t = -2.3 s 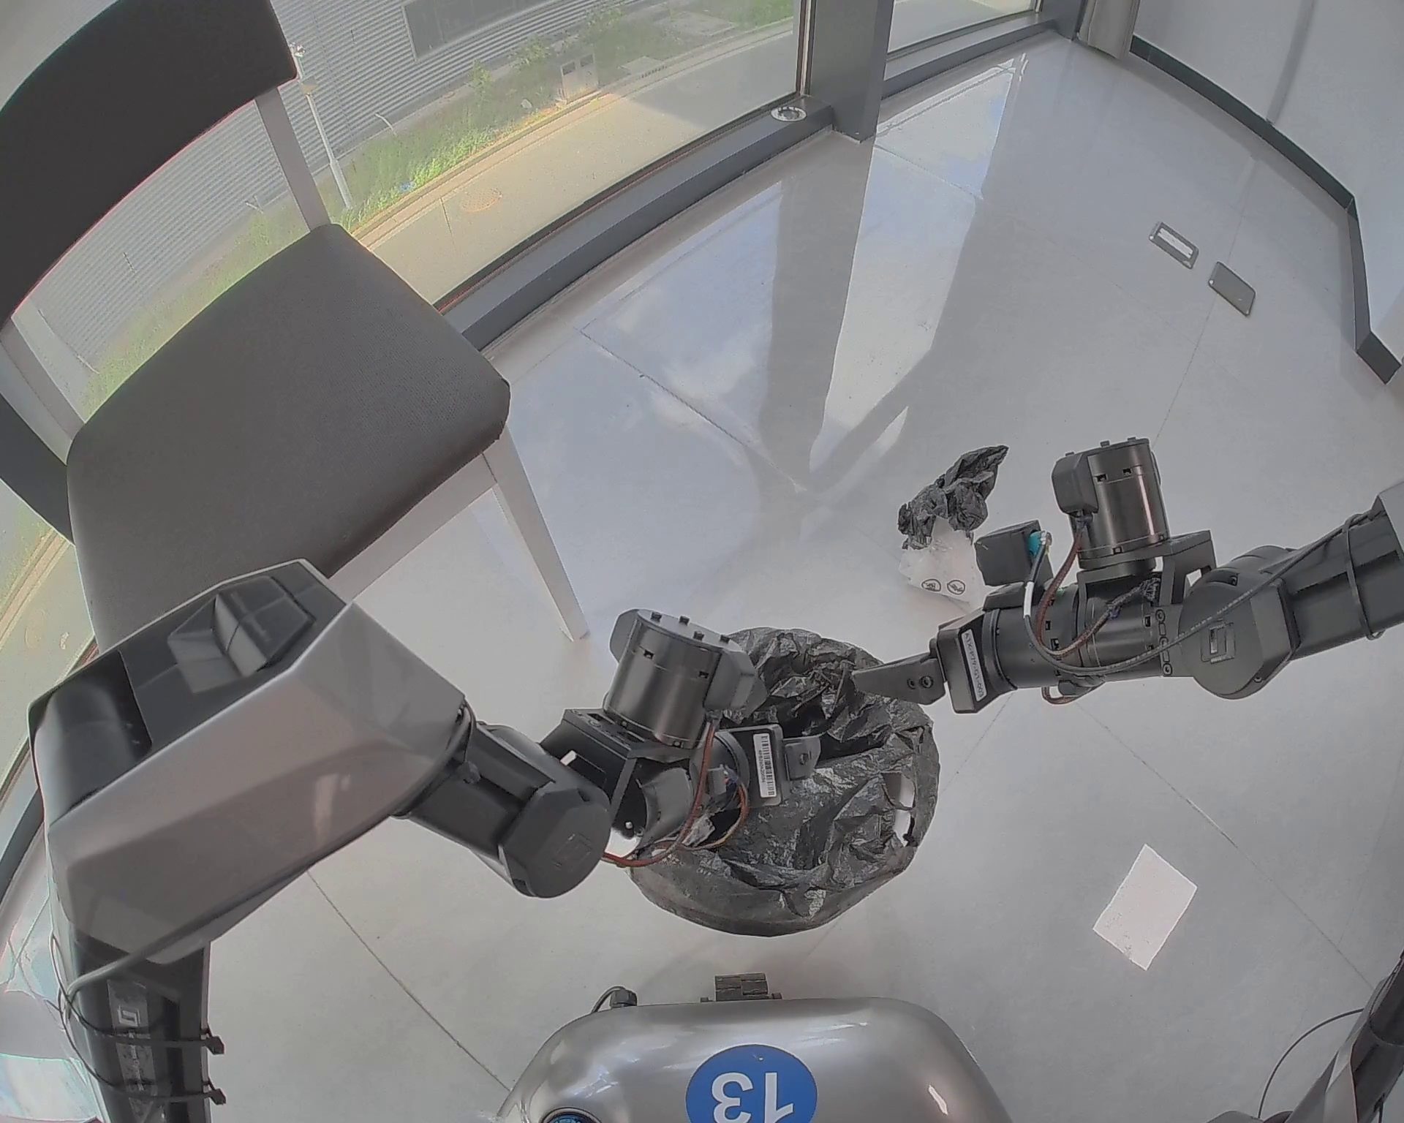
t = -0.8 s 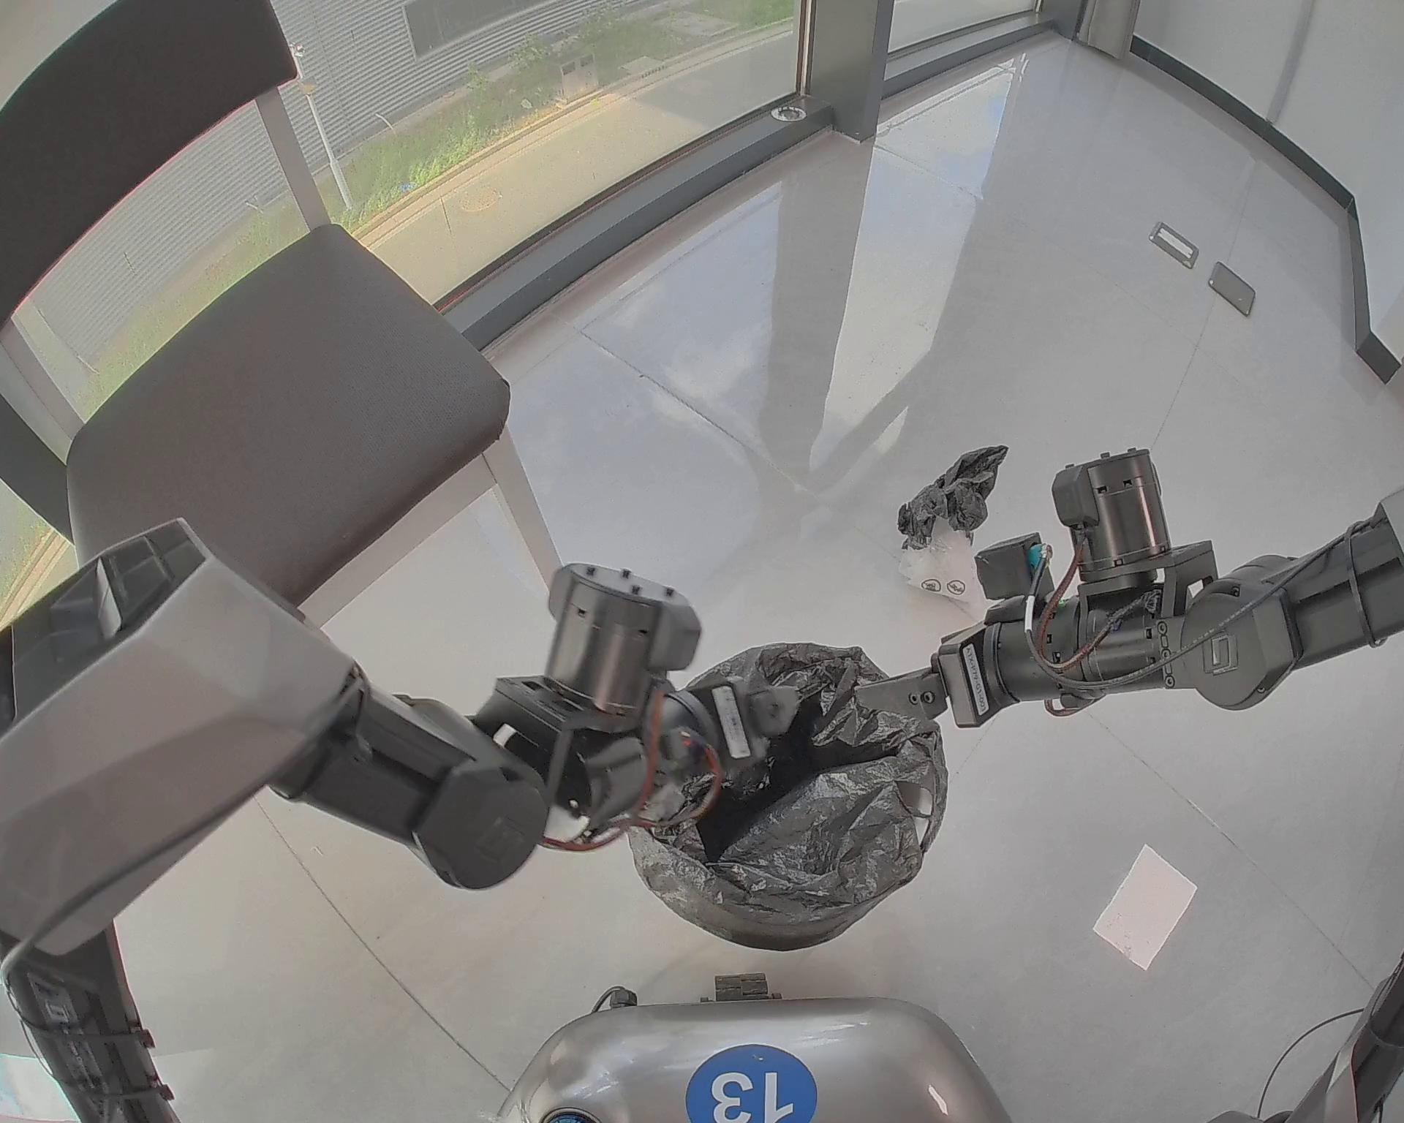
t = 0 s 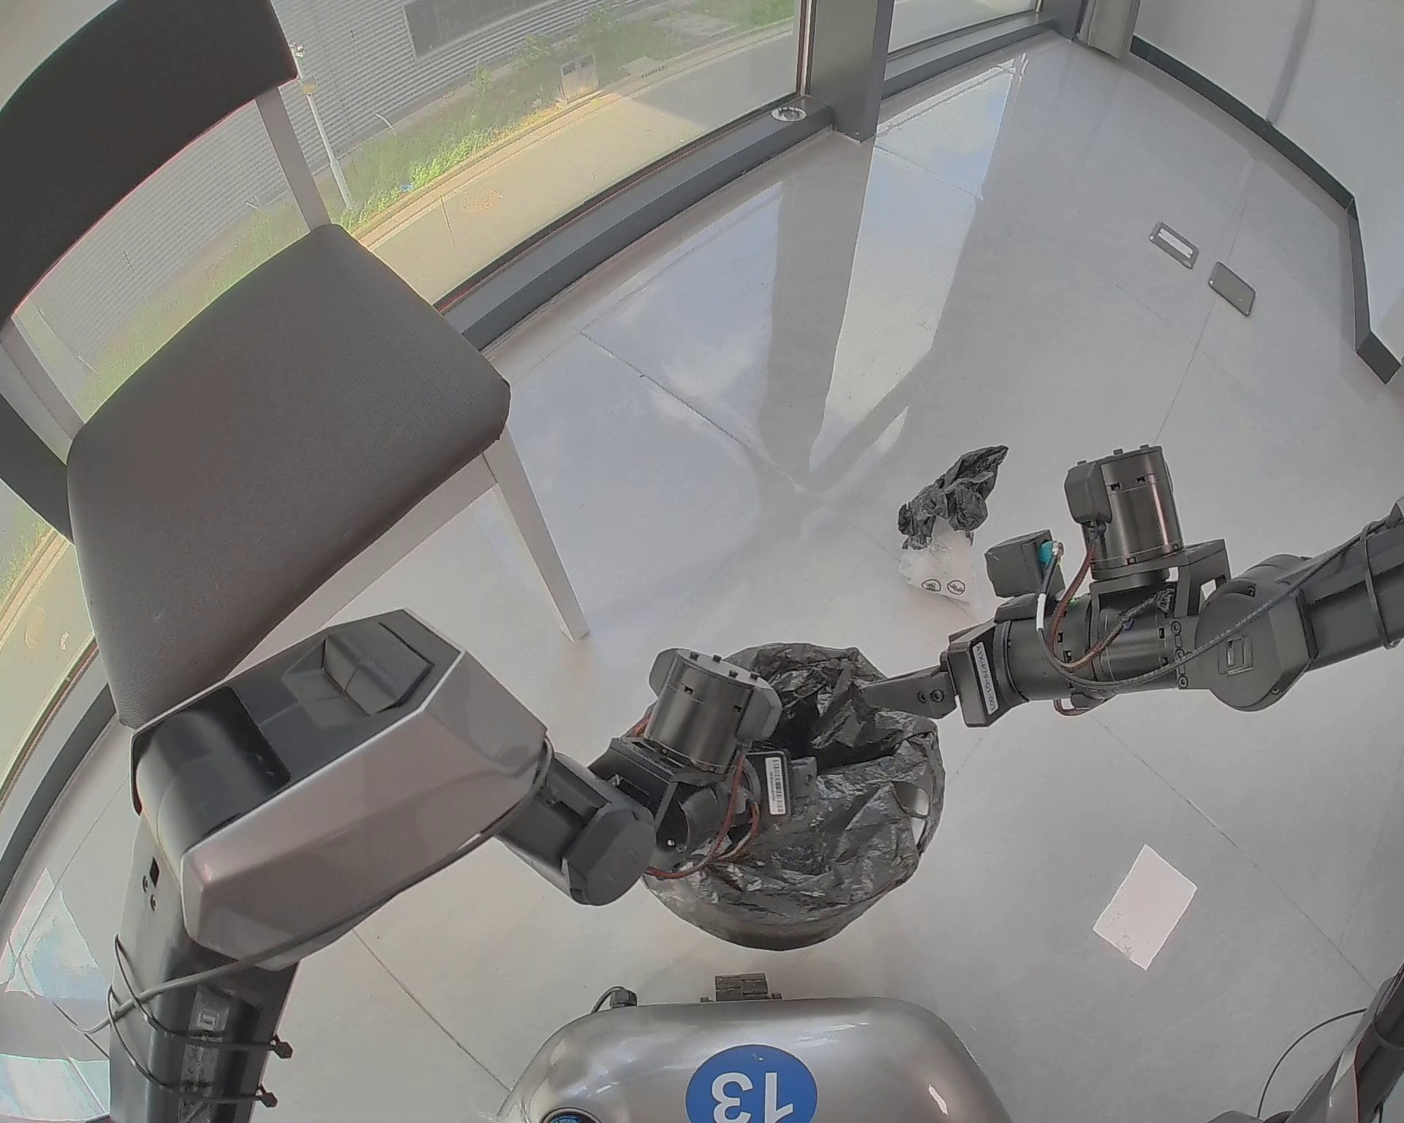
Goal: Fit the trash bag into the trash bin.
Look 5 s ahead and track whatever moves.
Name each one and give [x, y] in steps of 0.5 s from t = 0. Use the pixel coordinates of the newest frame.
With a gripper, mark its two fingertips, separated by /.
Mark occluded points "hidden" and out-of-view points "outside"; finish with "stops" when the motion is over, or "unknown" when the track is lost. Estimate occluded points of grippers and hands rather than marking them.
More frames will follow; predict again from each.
robot's left gripper: [703, 769]/[812, 764] [747, 756]/[856, 737] [811, 791]/[920, 773] [866, 806]/[973, 782] [917, 819]/[1025, 789] [793, 786]/[895, 750] [734, 799]/[835, 762] [695, 749]/[793, 709] [807, 759]/[916, 720] [781, 700]/[902, 667] [656, 621]/[785, 612]
robot's right gripper: [869, 689]/[953, 643] [875, 686]/[959, 642] [879, 684]/[963, 640] [883, 681]/[967, 637] [883, 676]/[967, 632] [878, 678]/[963, 633] [876, 679]/[961, 634] [876, 678]/[960, 632] [882, 691]/[966, 646] [928, 671]/[1010, 634] [968, 607]/[1049, 576]

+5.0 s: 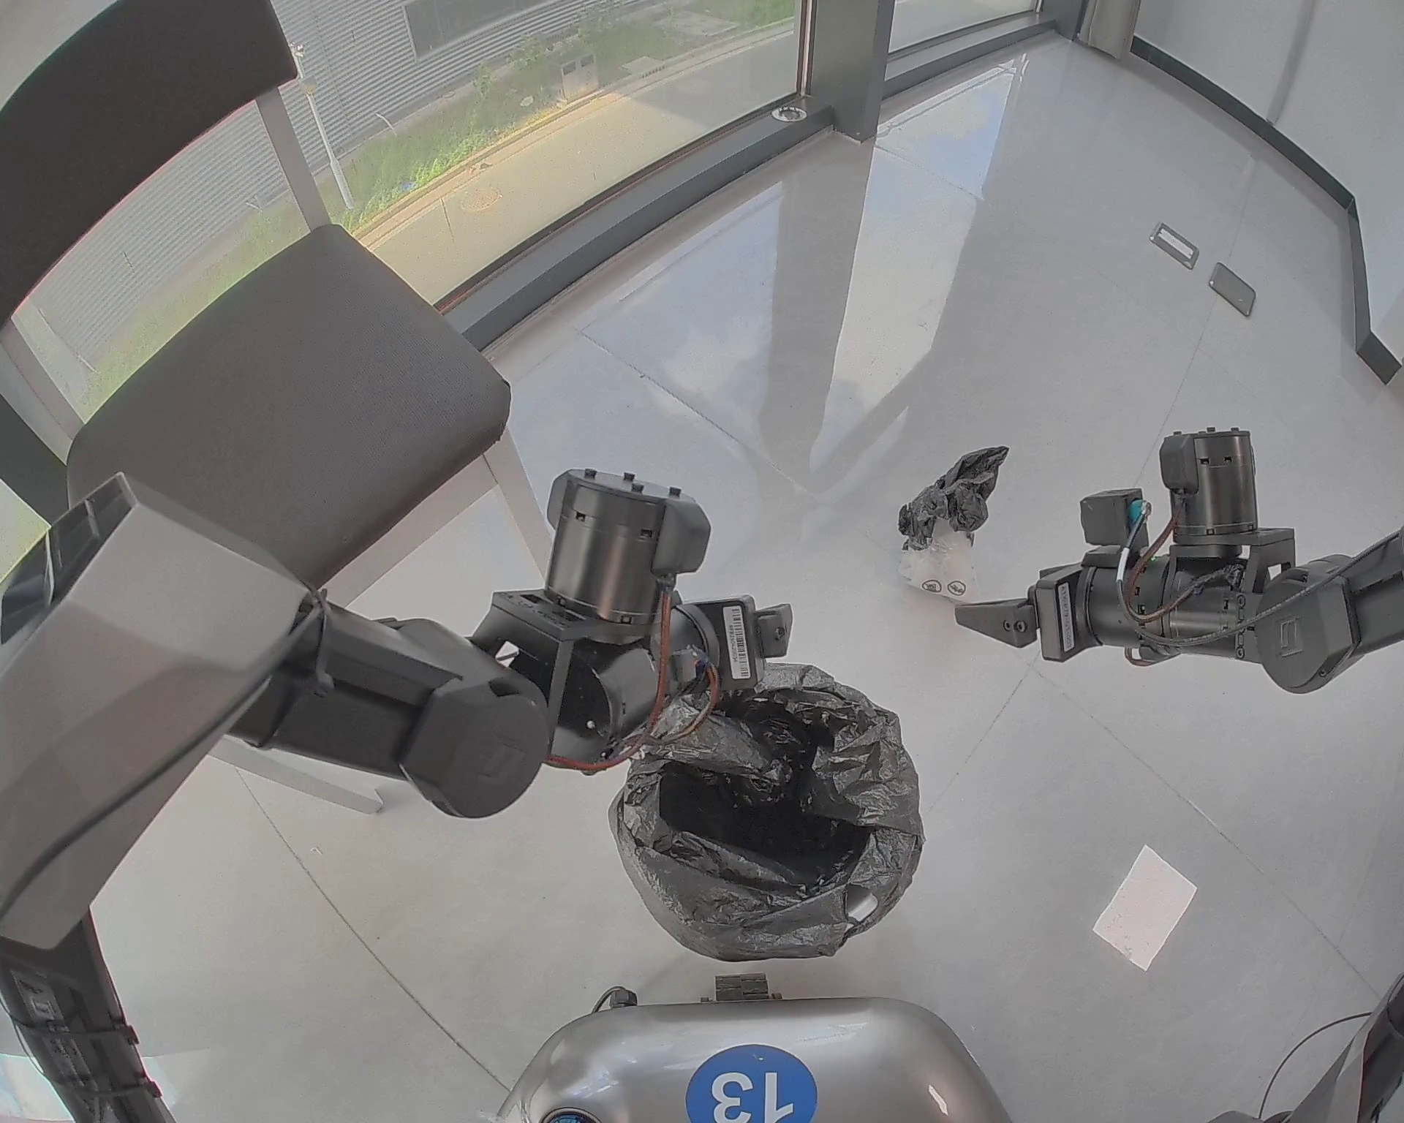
trash bin lined with black bag: [768, 809] [768, 809] [768, 809] [768, 809] [768, 809] [769, 837] [770, 871] stops
crumpled black and white plastic bundle: [945, 520] [945, 520] [945, 520] [945, 520] [945, 520] [951, 545] [959, 577] [959, 577] [965, 577] [974, 533] [992, 436]
robot's left gripper: [656, 621]/[785, 612] [584, 546]/[713, 548] [537, 522]/[668, 515] [528, 542]/[659, 528] [529, 548]/[664, 537] [520, 560]/[660, 551] [513, 544]/[654, 528] [505, 531]/[649, 508] [497, 552]/[642, 532] [502, 562]/[647, 541] [472, 570]/[614, 545]
robot's right gripper: [968, 607]/[1049, 576] [979, 477]/[1057, 451] [981, 454]/[1052, 428] [960, 576]/[1026, 549] [976, 494]/[1046, 467] [987, 484]/[1058, 460] [983, 479]/[1053, 465] [964, 557]/[1031, 544] [984, 577]/[996, 575] [992, 534]/[995, 533] [1020, 405]/[1024, 405]

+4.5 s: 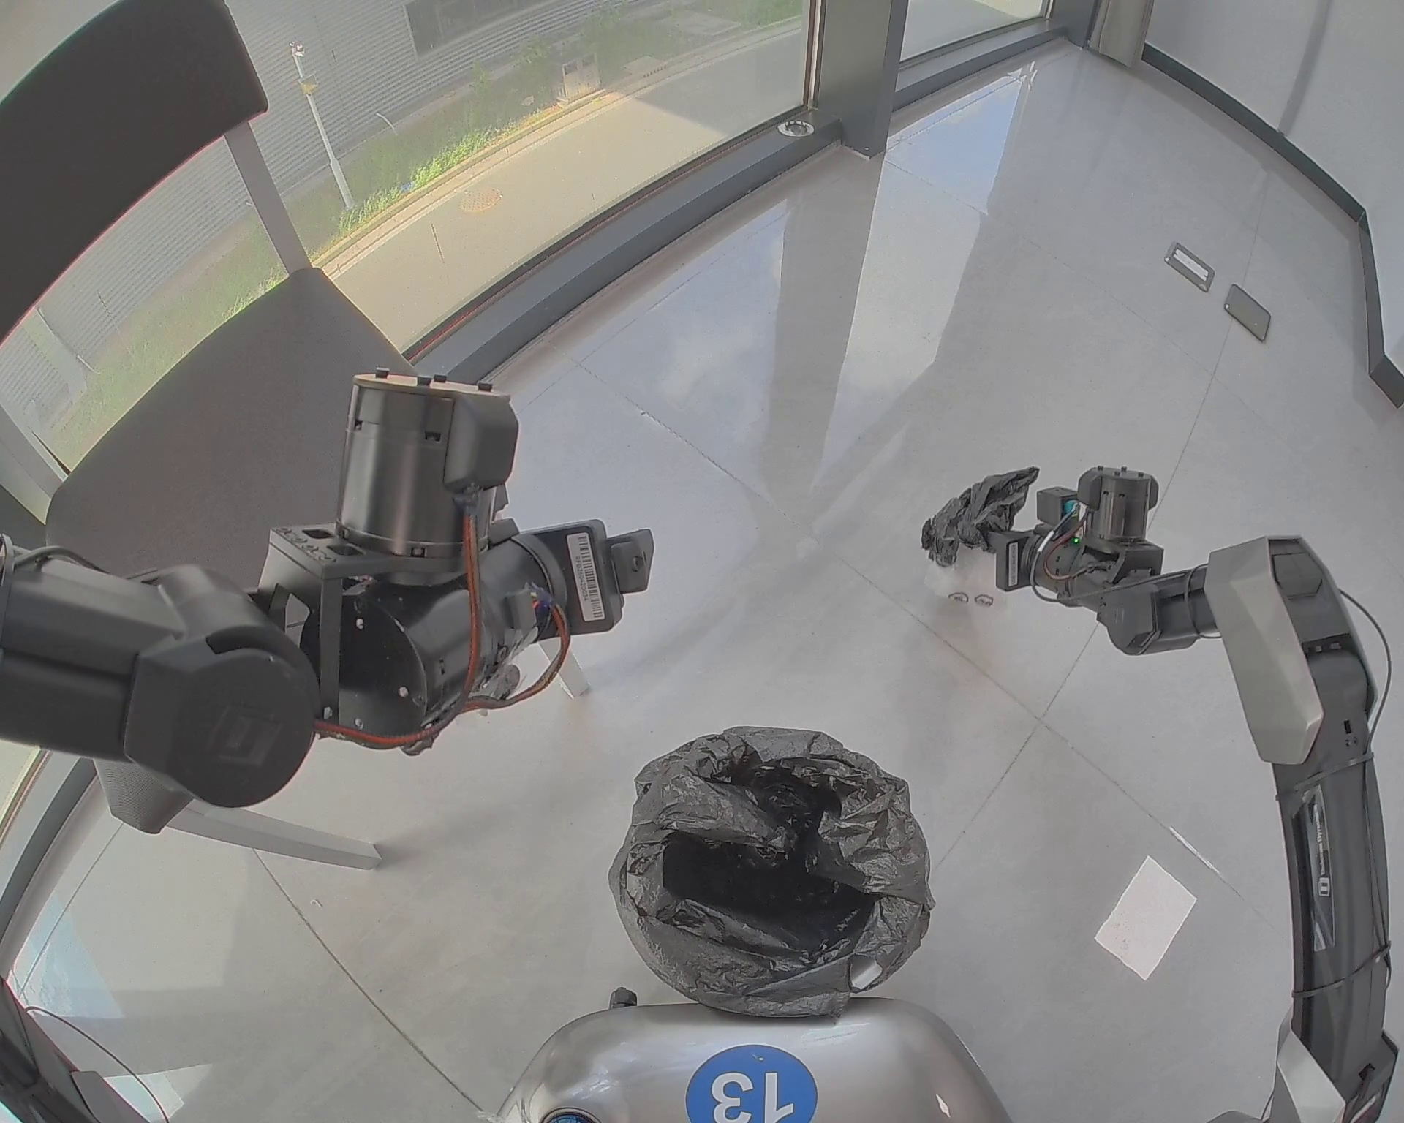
crumpled black and white plastic bundle: [974, 533] [992, 436] [1001, 445] [996, 614] [953, 748] [862, 835] [792, 842] [758, 863] stops
robot's left gripper: [502, 562]/[647, 541] [472, 570]/[614, 545] [428, 552]/[565, 522] [413, 549]/[547, 517] [418, 539]/[553, 507] [452, 511]/[589, 477] [473, 511]/[612, 479] [477, 503]/[617, 469] [462, 505]/[605, 478] [386, 469]/[532, 463] [158, 476]/[298, 468]
robot's right gripper: [992, 534]/[995, 533] [1020, 405]/[1024, 405] [1066, 436]/[1070, 434] [1073, 636]/[1077, 630] [1017, 792]/[1021, 784] [922, 880]/[925, 871] [838, 870]/[841, 862] [769, 920]/[831, 796] [771, 876]/[850, 741] [1034, 714]/[1115, 636] [1269, 634]/[1346, 592]

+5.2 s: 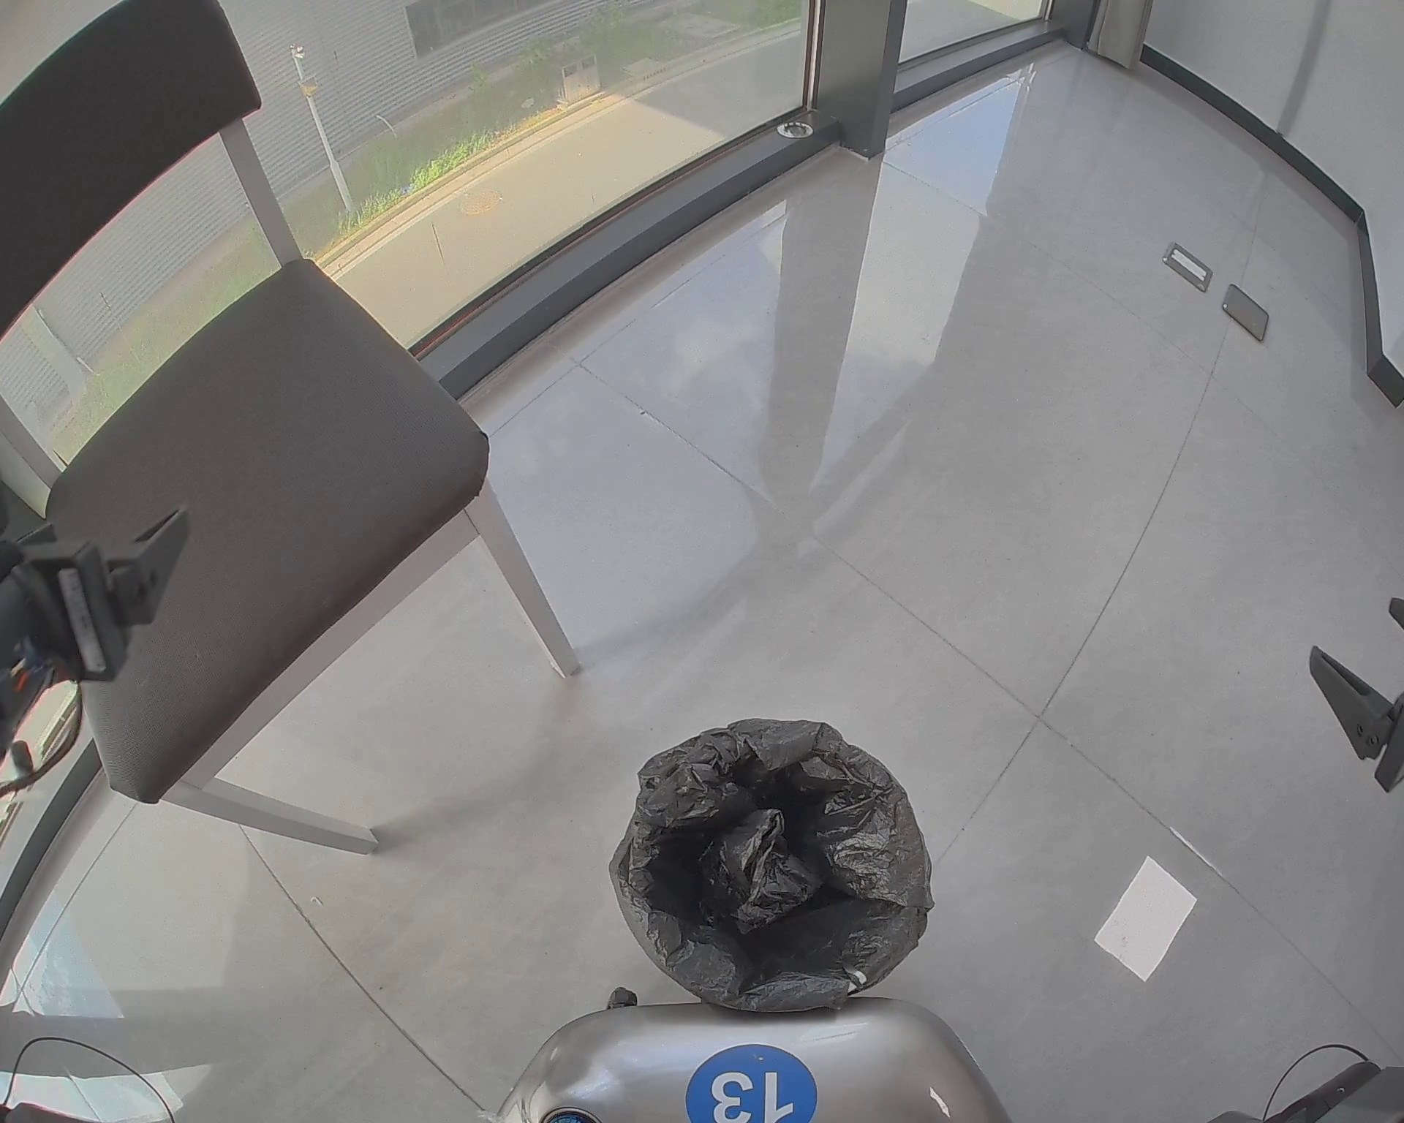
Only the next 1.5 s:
robot's left gripper: [52, 531]/[178, 523] outside outside/[5, 893] [86, 927]/[188, 1001]
robot's right gripper: [1320, 652]/[1395, 609] [1376, 808]/outside [1313, 941]/[1399, 858] [1347, 907]/outside

